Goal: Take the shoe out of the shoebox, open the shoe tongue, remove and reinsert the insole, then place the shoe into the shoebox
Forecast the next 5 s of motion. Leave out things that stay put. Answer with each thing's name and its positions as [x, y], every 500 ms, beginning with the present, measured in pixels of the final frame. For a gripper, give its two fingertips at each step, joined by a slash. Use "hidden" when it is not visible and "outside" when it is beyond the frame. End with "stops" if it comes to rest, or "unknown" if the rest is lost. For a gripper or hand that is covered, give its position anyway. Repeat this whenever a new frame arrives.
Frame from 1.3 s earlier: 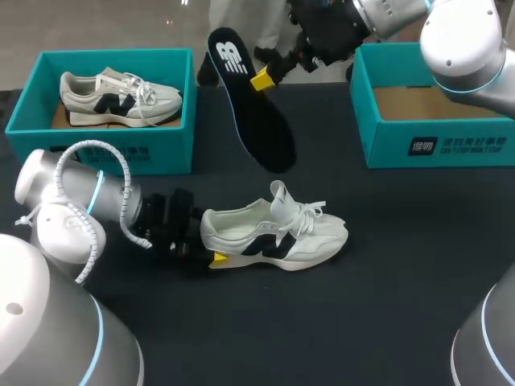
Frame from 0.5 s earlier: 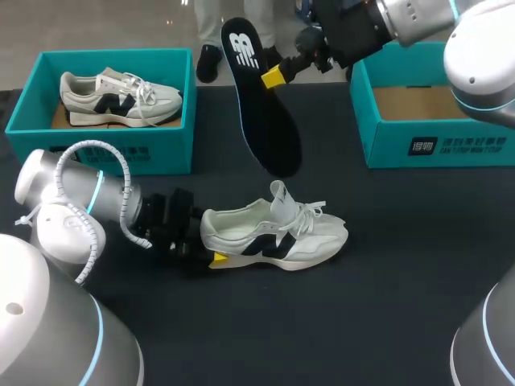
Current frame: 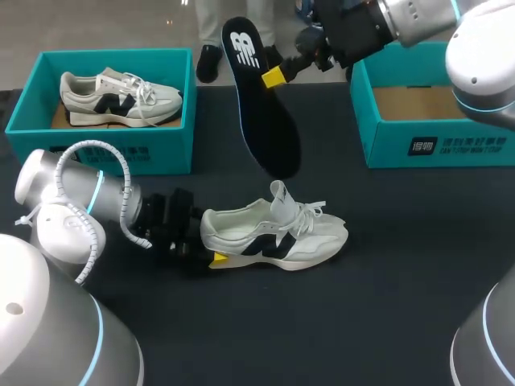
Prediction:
black insole: [262, 101] [267, 103] [272, 105] [280, 109] [302, 122] [323, 135] stops
robot's right gripper: [265, 81]/[265, 81] [275, 80]/[276, 80] [280, 84]/[280, 84] [286, 81]/[286, 81] [322, 104]/[322, 104] [332, 113]/[332, 113] stops

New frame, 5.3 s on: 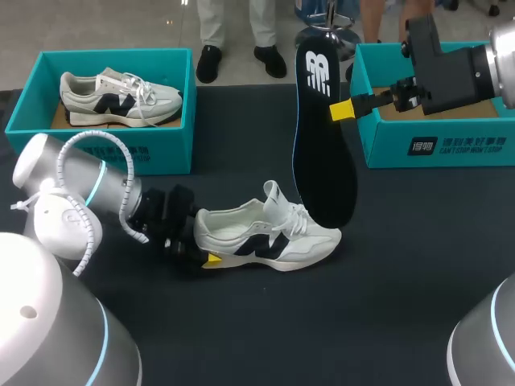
robot's left gripper: [220, 230]/[218, 261] [218, 230]/[218, 261] [212, 230]/[212, 261] [217, 229]/[218, 261] [219, 228]/[220, 260] [219, 227]/[220, 259] [214, 225]/[215, 256] [210, 226]/[211, 257] [204, 221]/[205, 253] [201, 215]/[201, 247] [202, 213]/[199, 246]

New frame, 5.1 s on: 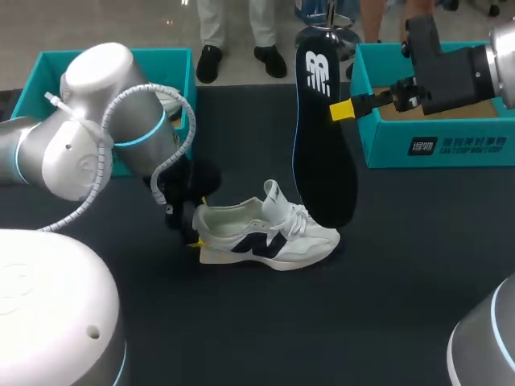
robot's left gripper: [201, 212]/[198, 245] [199, 205]/[196, 238] [197, 205]/[195, 238] [193, 201]/[191, 234] [197, 196]/[194, 230] [198, 195]/[195, 229] [198, 195]/[195, 229] [210, 189]/[206, 222] [235, 180]/[232, 211] [255, 184]/[253, 213] [260, 195]/[258, 221]

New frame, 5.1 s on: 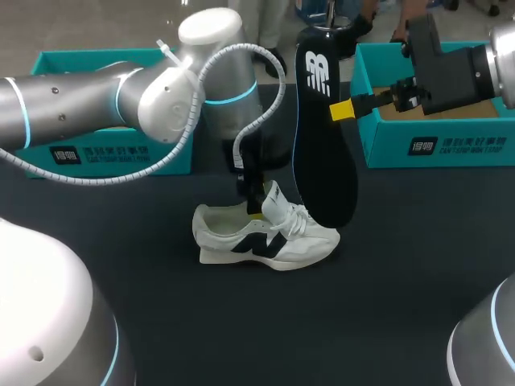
white sneaker: [266, 233] [266, 232] [265, 233] [259, 232] [253, 228] [254, 225] [255, 224] [257, 230] [259, 235] stops
robot's left gripper: [260, 197]/[259, 220] [260, 209]/[260, 212] [259, 212]/[259, 214] [251, 210]/[250, 212] [249, 205]/[248, 205] [255, 204]/[253, 204] [261, 202]/[258, 201] [270, 209]/[268, 208] [269, 216]/[267, 215] [283, 222]/[267, 216] [296, 199]/[257, 192]

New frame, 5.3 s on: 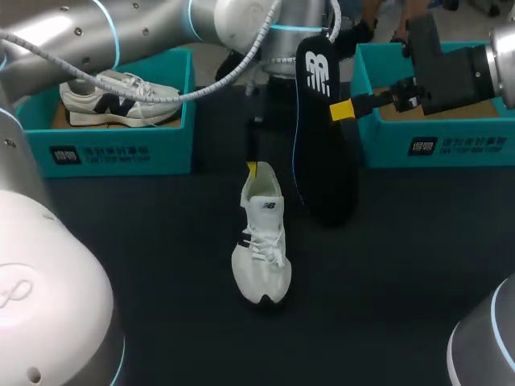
black insole: [323, 135] [323, 135] [323, 135] [323, 135] [330, 132] [342, 121] [348, 111] [350, 106] [344, 97] [337, 87] [328, 79]
robot's left gripper: [297, 179]/[256, 178] [292, 148]/[250, 153] [285, 137]/[244, 150] [279, 116]/[243, 136] [268, 92]/[239, 122] [272, 78]/[251, 115] [268, 77]/[253, 117] [268, 75]/[253, 114] [282, 72]/[271, 112] [283, 68]/[279, 109] [292, 67]/[291, 108]
robot's right gripper: [332, 114]/[333, 113] [332, 114]/[333, 113] [332, 114]/[333, 113] [332, 114]/[333, 113] [333, 113]/[333, 113] [357, 98]/[357, 98] [359, 84]/[359, 84] [361, 80]/[361, 80] [367, 57]/[367, 58] [356, 57]/[356, 58] [340, 53]/[340, 53]

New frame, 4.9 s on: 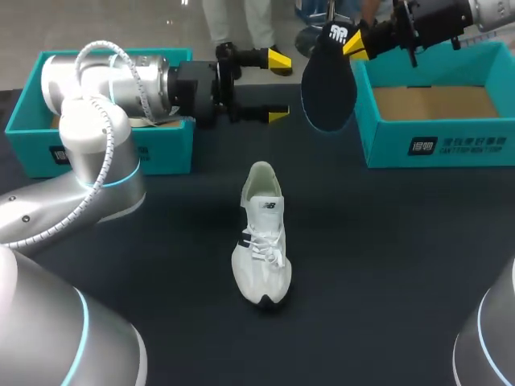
black insole: [331, 79] [318, 82] [314, 85] [315, 86] [314, 85] [310, 81] stops
robot's left gripper: [289, 66]/[288, 108] [308, 70]/[307, 107] [311, 84]/[310, 102] [310, 96]/[310, 98] [309, 92]/[309, 94] [304, 88]/[304, 90] [299, 85]/[299, 88] stops
robot's right gripper: [343, 53]/[344, 53] [326, 54]/[326, 54] [325, 59]/[325, 59] [325, 59]/[325, 60] [329, 37]/[338, 62] [349, 40]/[355, 77] [359, 57]/[360, 92] [359, 57]/[361, 93] [371, 66]/[371, 102] stops

